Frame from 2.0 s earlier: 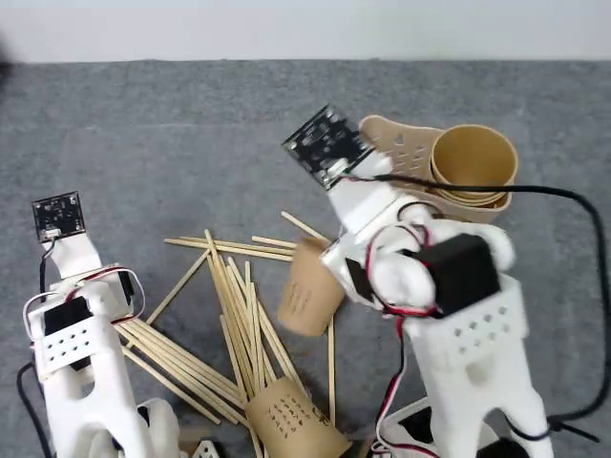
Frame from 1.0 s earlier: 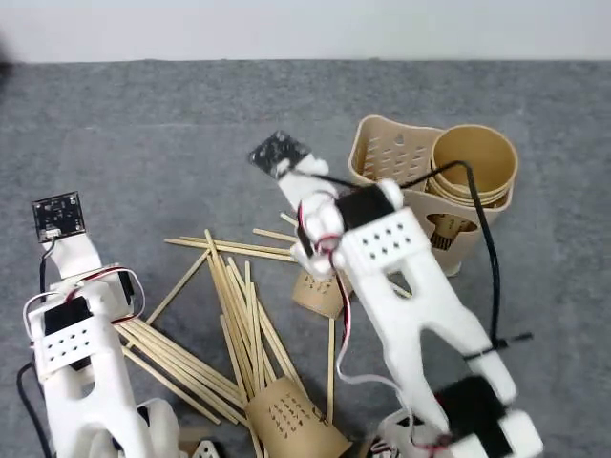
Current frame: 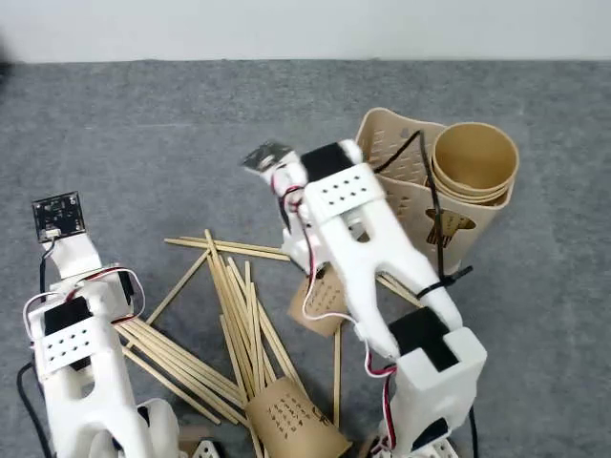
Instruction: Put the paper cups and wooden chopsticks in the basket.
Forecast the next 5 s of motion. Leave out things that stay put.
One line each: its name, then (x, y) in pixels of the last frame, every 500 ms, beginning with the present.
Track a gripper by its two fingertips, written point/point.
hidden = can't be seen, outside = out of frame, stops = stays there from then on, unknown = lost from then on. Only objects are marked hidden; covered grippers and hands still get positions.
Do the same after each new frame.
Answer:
brown paper cup: (327, 294) hidden hidden (412, 100) (499, 100) (506, 109) (519, 109) (518, 126) (505, 145) (498, 146) (492, 146)
right gripper: (310, 267)/(342, 248) (306, 264)/(328, 248) (304, 239)/(317, 230) (357, 150)/(368, 144) (462, 125)/(473, 119) (469, 132)/(479, 126) (478, 134)/(488, 128) (475, 151)/(486, 145) (466, 160)/(485, 151) (461, 138)/(500, 119) (491, 134)/(537, 113)

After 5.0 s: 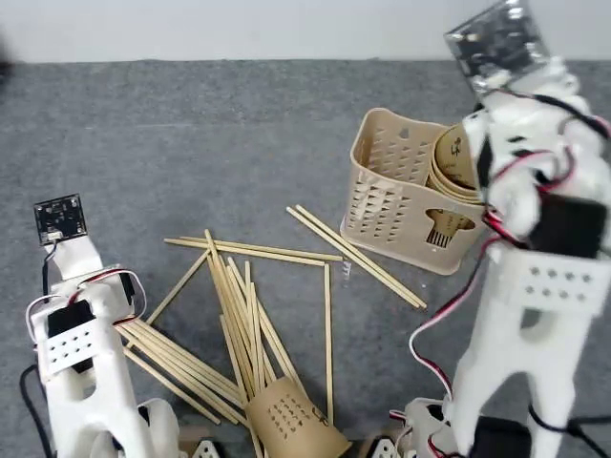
brown paper cup: (492, 146) hidden hidden (477, 164) stops
left gripper: (99, 308)/(115, 305) (99, 308)/(115, 305) (99, 308)/(115, 305) (99, 308)/(115, 305) (98, 309)/(113, 306) (97, 308)/(112, 304) (102, 302)/(118, 301) (126, 298)/(141, 301) (217, 308)/(230, 322) (284, 363)/(290, 386) (290, 406)/(295, 441)
right gripper: (491, 134)/(537, 113) (471, 147)/(514, 126) (451, 162)/(493, 141) (423, 197)/(465, 175) (364, 289)/(398, 263) (347, 319)/(379, 294) (353, 322)/(385, 298) (379, 318)/(411, 299) (479, 290)/(516, 293) (563, 286)/(594, 307) (577, 286)/(605, 309)

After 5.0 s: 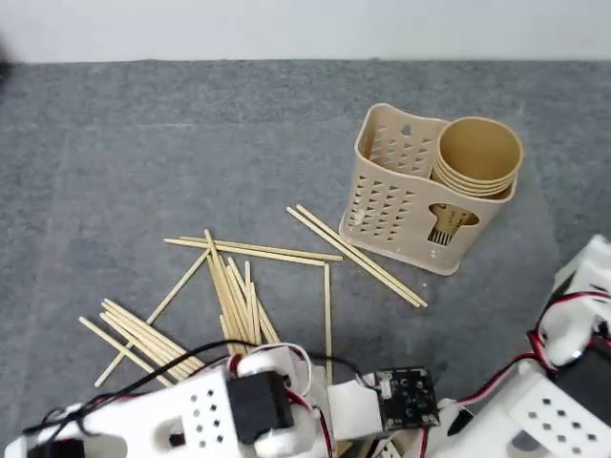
brown paper cup: (295, 425) hidden (295, 425) (295, 425) (295, 425) (295, 425) (290, 419) hidden hidden (270, 369) (271, 370)
left gripper: (290, 406)/(295, 441) (290, 408)/(297, 448) (287, 400)/(305, 443) (286, 399)/(307, 441) (290, 410)/(302, 449) (288, 408)/(301, 444) (283, 394)/(298, 430) (283, 399)/(290, 421) (279, 383)/(285, 400) (266, 350)/(274, 370) (266, 355)/(280, 387)

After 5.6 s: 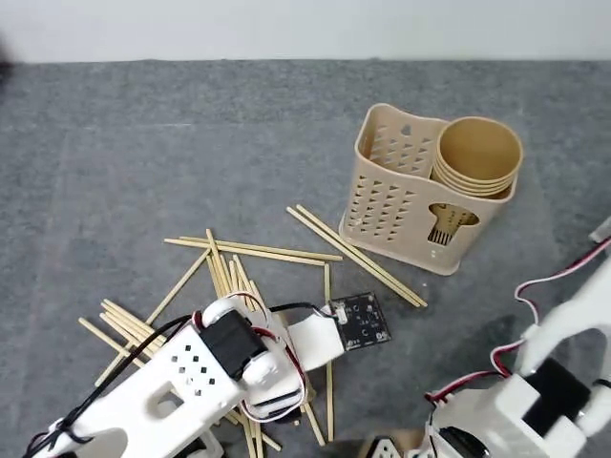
brown paper cup: (272, 372) hidden hidden (277, 350) (277, 340) (274, 325) (272, 311) (299, 237) (325, 163) (376, 125) (463, 141)
wooden chopstick: (328, 351) (328, 351) (328, 351) (328, 351) (328, 351) (328, 351) (328, 351) (335, 352) (342, 352) stops
wooden chopstick: (287, 363) (287, 363) (287, 363) (287, 363) (289, 362) (292, 360) (295, 359) (305, 360) (314, 361) (320, 362) (320, 362)
left gripper: (267, 361)/(286, 408) (276, 351)/(289, 395) (271, 341)/(280, 385) (252, 334)/(264, 386) (252, 333)/(265, 385) (257, 332)/(266, 363) (262, 330)/(267, 342) (272, 238)/(279, 247) (282, 147)/(292, 151) (327, 95)/(337, 99) (422, 105)/(432, 110)

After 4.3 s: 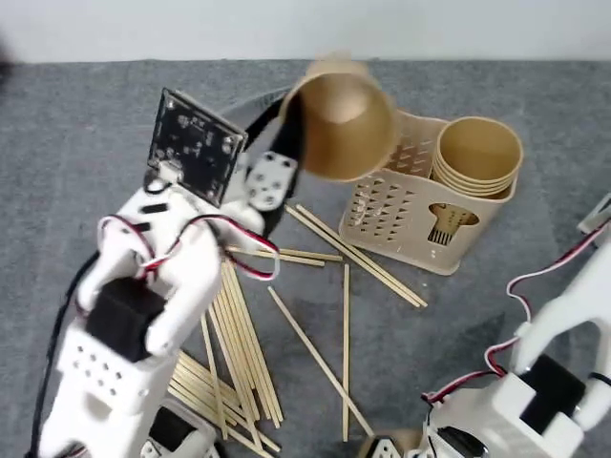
brown paper cup: (341, 118) (428, 135) (497, 146) (494, 141) (484, 149) (480, 153) stops
left gripper: (288, 92)/(299, 94) (384, 101)/(394, 106) (456, 107)/(472, 116) (440, 92)/(480, 114) (437, 56)/(481, 77) (395, 68)/(436, 88) (231, 117)/(256, 129) (66, 207)/(89, 206) (71, 299)/(89, 292) (81, 329)/(96, 323) (84, 330)/(100, 324)
right gripper: outside outside outside outside (586, 229)/(609, 244) (580, 225)/(605, 241) (540, 206)/(574, 220) (440, 200)/(479, 199) (303, 252)/(339, 239) (238, 292)/(270, 272) (227, 305)/(258, 286)

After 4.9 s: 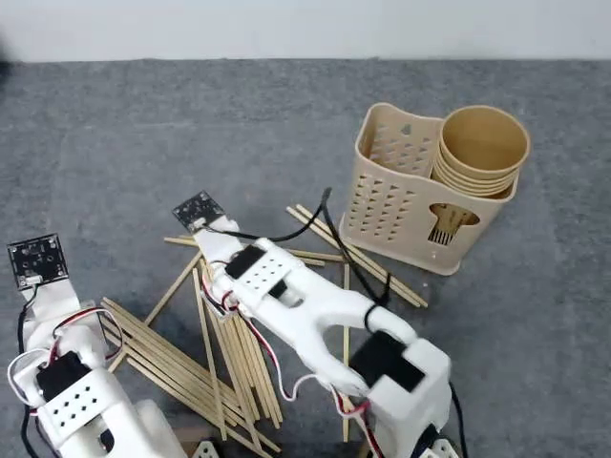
wooden chopstick: (256, 339) (272, 341) (278, 345) (263, 304) (242, 221) (315, 81) (383, 60) hidden hidden hidden hidden
wooden chopstick: (251, 344) (259, 341) (266, 340) (254, 296) (232, 210) (309, 69) (380, 50) hidden hidden hidden hidden
wooden chopstick: (320, 362) (311, 364) (306, 368) stops
left gripper: (84, 330)/(99, 324) (86, 330)/(101, 324) (94, 330)/(109, 325) (99, 329)/(114, 325) (100, 329)/(116, 325) (105, 329)/(120, 325) (106, 329)/(121, 325) (106, 329)/(121, 325) (106, 329)/(121, 325) (103, 330)/(118, 326) (99, 331)/(115, 327)
right gripper: (226, 305)/(260, 284) (230, 305)/(250, 293) (229, 297)/(241, 289) (222, 254)/(232, 248) (215, 177)/(226, 171) (310, 30)/(323, 29) (387, 0)/(400, 0) (390, 25)/(418, 24) (378, 57)/(424, 53) (322, 135)/(365, 127) (256, 225)/(291, 211)

